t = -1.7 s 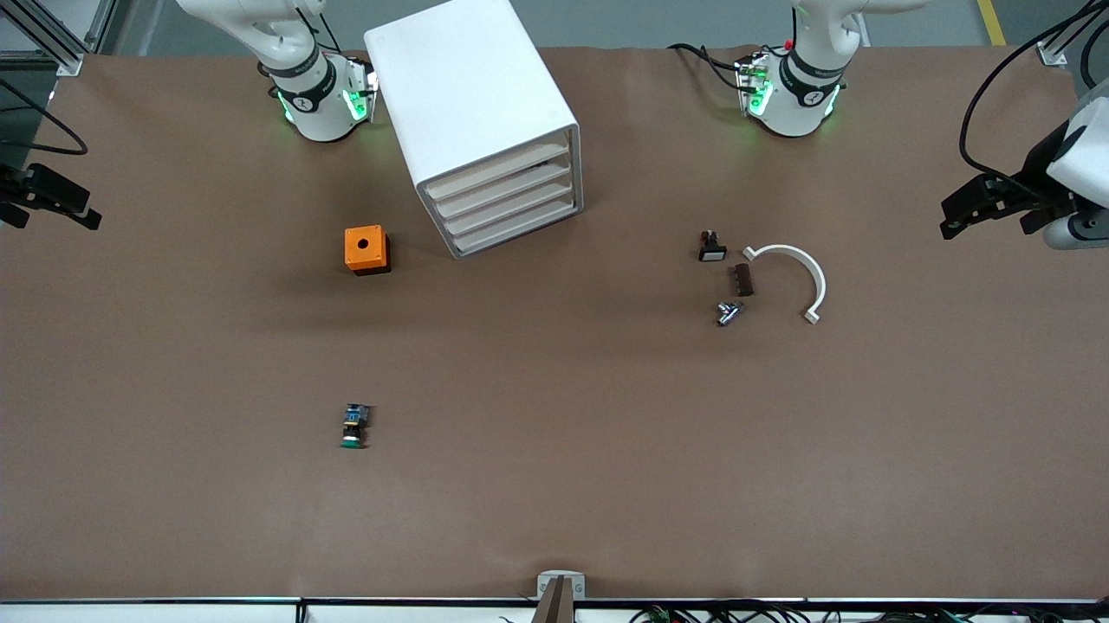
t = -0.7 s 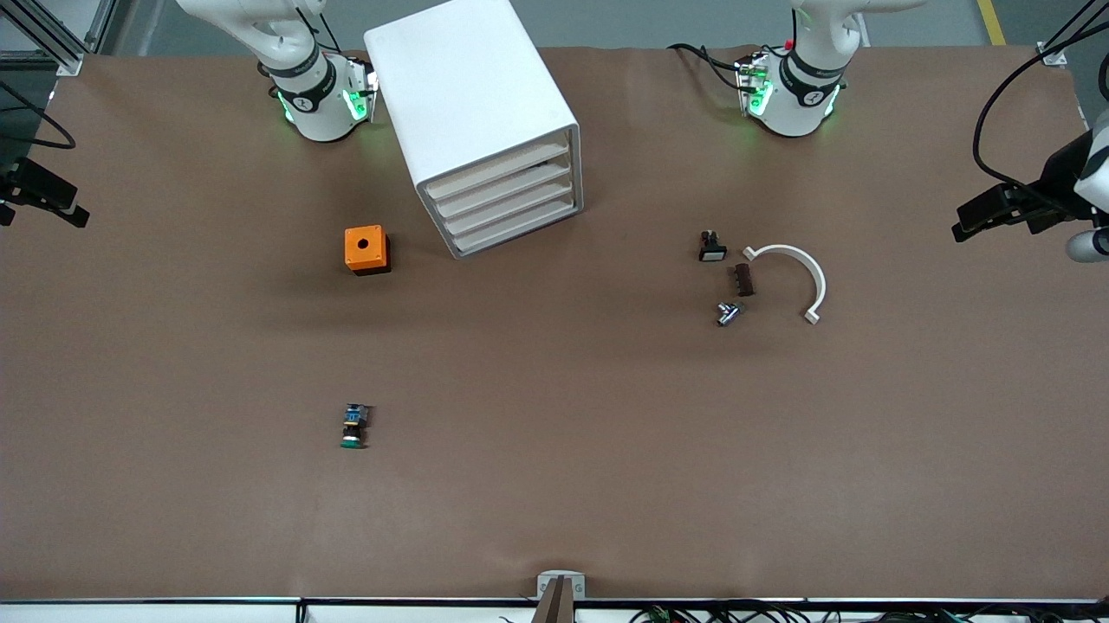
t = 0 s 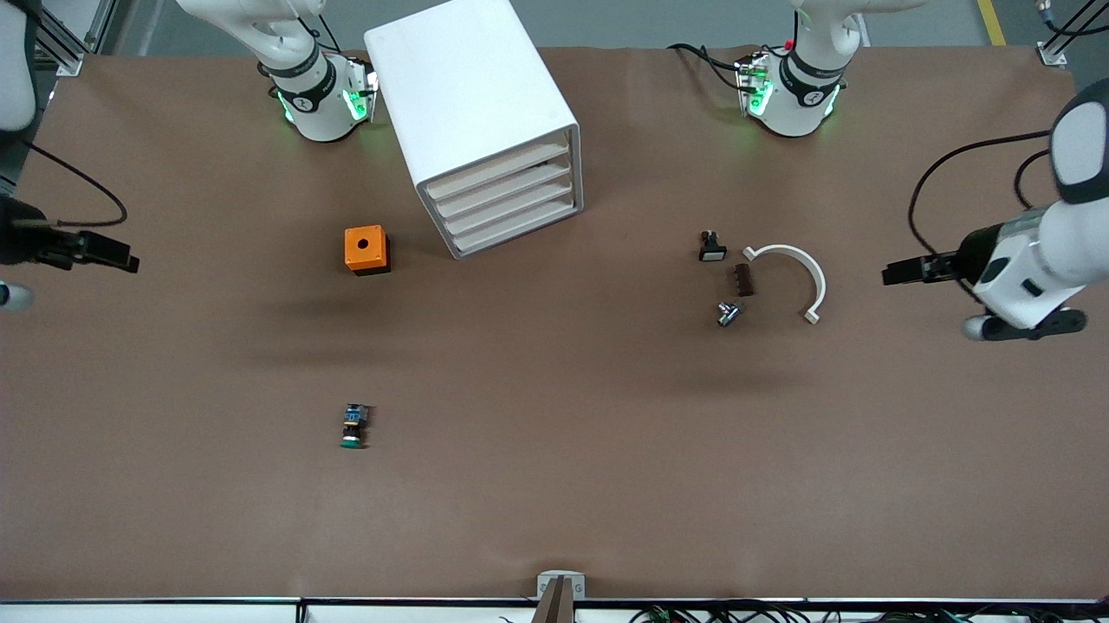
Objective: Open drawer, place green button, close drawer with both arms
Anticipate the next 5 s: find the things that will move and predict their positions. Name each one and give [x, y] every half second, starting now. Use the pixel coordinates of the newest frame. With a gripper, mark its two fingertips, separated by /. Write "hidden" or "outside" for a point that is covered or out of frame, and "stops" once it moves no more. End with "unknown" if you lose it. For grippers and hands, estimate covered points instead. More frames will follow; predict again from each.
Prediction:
green push button: [353, 426] [353, 426] [353, 426] [353, 426] [353, 426] [353, 426] [357, 428] [359, 429] [361, 418] [375, 390] [402, 361]
robot's left gripper: [884, 278]/[940, 272] [757, 301]/[804, 276] [646, 306]/[675, 259] [585, 288]/[598, 241] [569, 270]/[570, 232] [553, 239]/[551, 217] [545, 213]/[543, 198] [539, 197]/[537, 188] [534, 182]/[533, 178] [533, 179]/[533, 177] [541, 193]/[541, 191]
robot's right gripper: [74, 264]/[135, 267] [126, 315]/[185, 318] [243, 381]/[294, 384] [304, 402]/[351, 408] [323, 406]/[369, 412] [339, 409]/[383, 413] [353, 419]/[373, 421] [355, 422]/[371, 424] [364, 405]/[379, 411] [382, 374]/[395, 386] [415, 344]/[423, 360]

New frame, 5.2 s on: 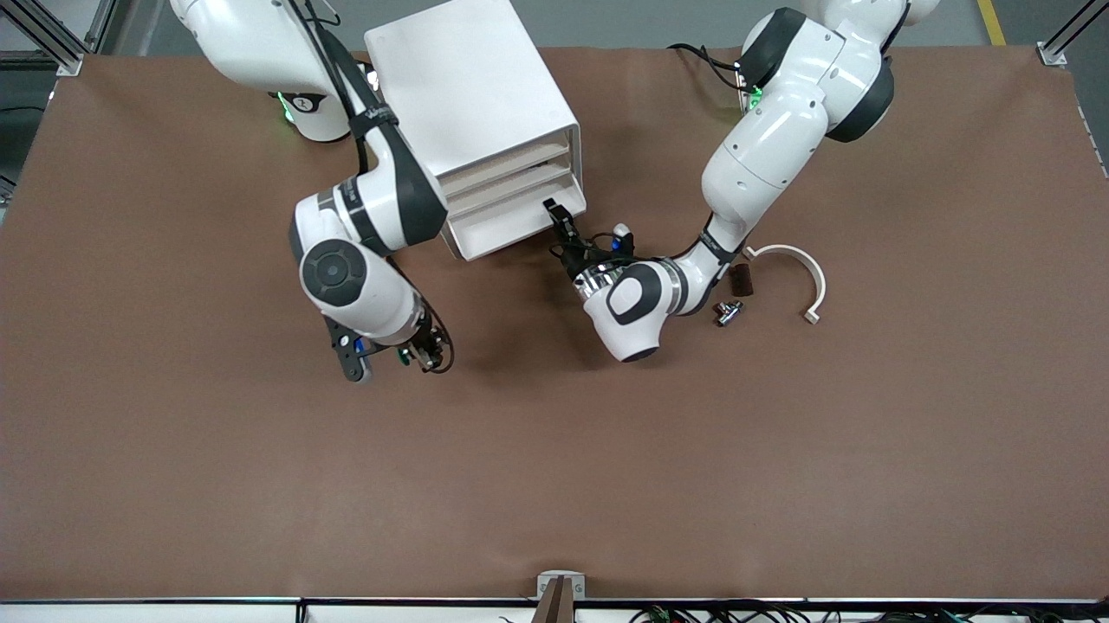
green push button: [412, 353] [468, 299] [512, 267] [537, 248] [547, 237] [551, 233] [554, 234] [554, 239] stops
white drawer: [499, 192] [510, 212] [517, 225] stops
robot's left gripper: [546, 201]/[546, 200] [560, 228]/[560, 226] [573, 250]/[571, 244] [580, 273]/[581, 248] [588, 302]/[603, 265] [590, 333]/[616, 295] [591, 370]/[623, 336] [602, 392]/[639, 362] [587, 386]/[628, 362] [577, 367]/[619, 346] [566, 343]/[609, 325]
robot's right gripper: [431, 332]/[438, 349] [478, 287]/[485, 303] [529, 254]/[535, 270] [551, 237]/[557, 252] [558, 225]/[563, 240] [560, 223]/[565, 238] [564, 219]/[569, 233] [563, 224]/[569, 239] [558, 233]/[566, 250] [550, 235]/[571, 273] [485, 271]/[525, 302]

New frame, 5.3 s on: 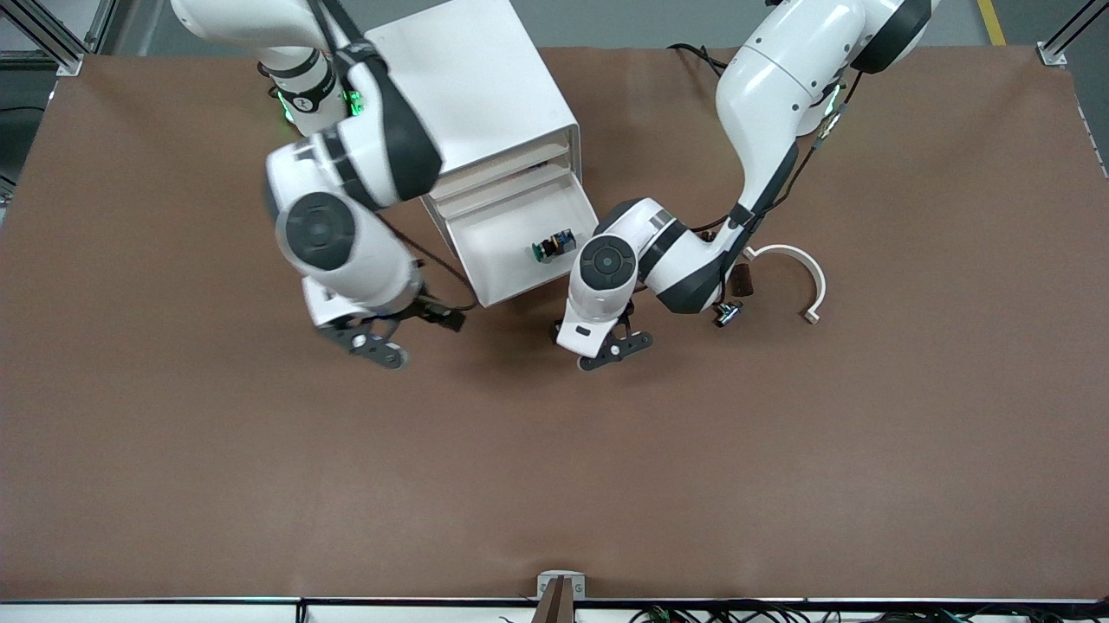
white drawer: [518, 228] [518, 228] [509, 211] [500, 195] [494, 183] stops
robot's left gripper: [566, 336]/[609, 319] [541, 311]/[584, 295] [517, 281]/[558, 266] [505, 258]/[545, 240] [499, 241]/[536, 220] [497, 234]/[532, 211] [499, 253]/[535, 228] [566, 308]/[605, 275] [680, 302]/[730, 271] [763, 309]/[820, 289] [856, 288]/[920, 280]
robot's right gripper: [402, 299]/[452, 321] [229, 323]/[289, 329] [134, 304]/[199, 302] [81, 301]/[148, 298] [57, 298]/[127, 297] [36, 290]/[107, 290] [21, 258]/[93, 259] [3, 249]/[73, 253] [4, 248]/[75, 251] [8, 245]/[79, 248] [27, 237]/[97, 237]

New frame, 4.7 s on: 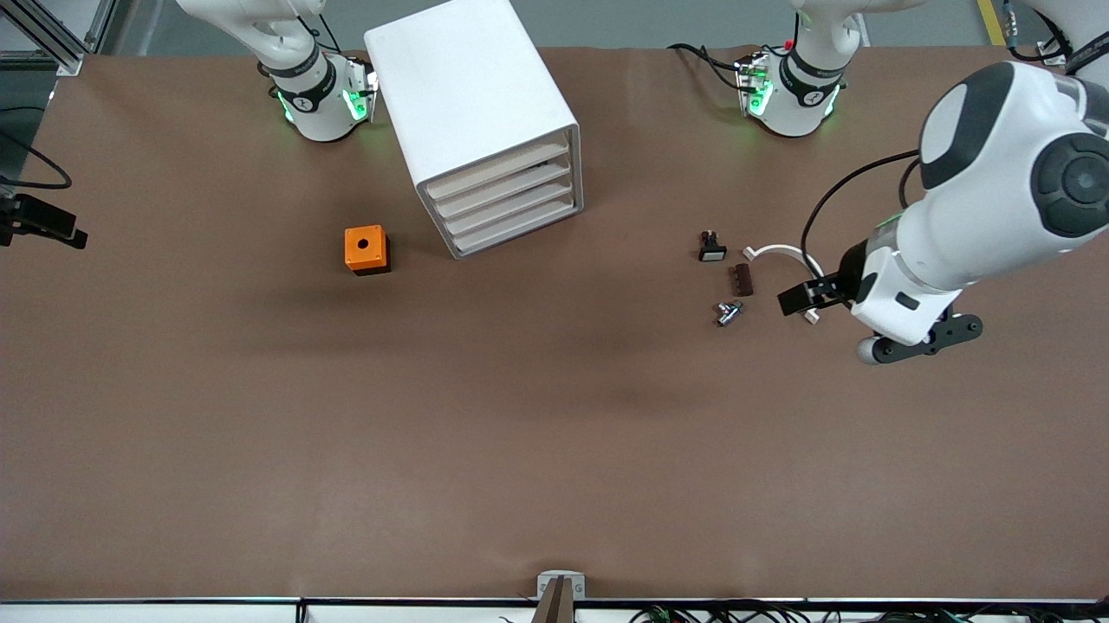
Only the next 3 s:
robot's left gripper: [784, 308]/[843, 292] [892, 275]/[959, 269] [964, 229]/[1032, 227] [959, 236]/[1025, 235] [976, 241]/[1045, 241] stops
robot's right gripper: [13, 240]/[83, 243] [36, 237]/[107, 236] [36, 238]/[106, 236] [34, 233]/[105, 231] [35, 232]/[105, 230] [35, 232]/[105, 230] [57, 235]/[128, 230]

